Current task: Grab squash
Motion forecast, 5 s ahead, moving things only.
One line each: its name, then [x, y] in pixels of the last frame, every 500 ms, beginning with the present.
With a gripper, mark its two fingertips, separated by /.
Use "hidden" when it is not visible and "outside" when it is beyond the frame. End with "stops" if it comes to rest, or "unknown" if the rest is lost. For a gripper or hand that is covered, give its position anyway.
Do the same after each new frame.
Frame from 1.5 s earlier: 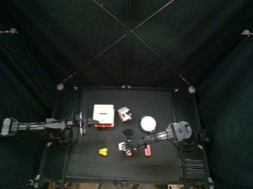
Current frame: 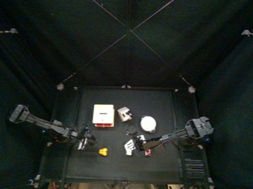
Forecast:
yellow toy squash: [103, 152] [103, 152] [103, 152] [103, 152] [104, 151] [105, 151] [108, 152] stops
robot's left gripper: [98, 140]/[96, 147] [100, 147]/[98, 154] [102, 147]/[100, 156] [102, 148]/[101, 157] [104, 147]/[103, 156] [105, 147]/[103, 155] [106, 147]/[103, 155] [107, 147]/[104, 156] [112, 149]/[109, 158] stops
robot's right gripper: [124, 144]/[131, 140] [122, 139]/[129, 134] [123, 139]/[129, 134] [123, 140]/[129, 134] [124, 140]/[130, 134] [124, 141]/[130, 135] [125, 143]/[131, 137] stops

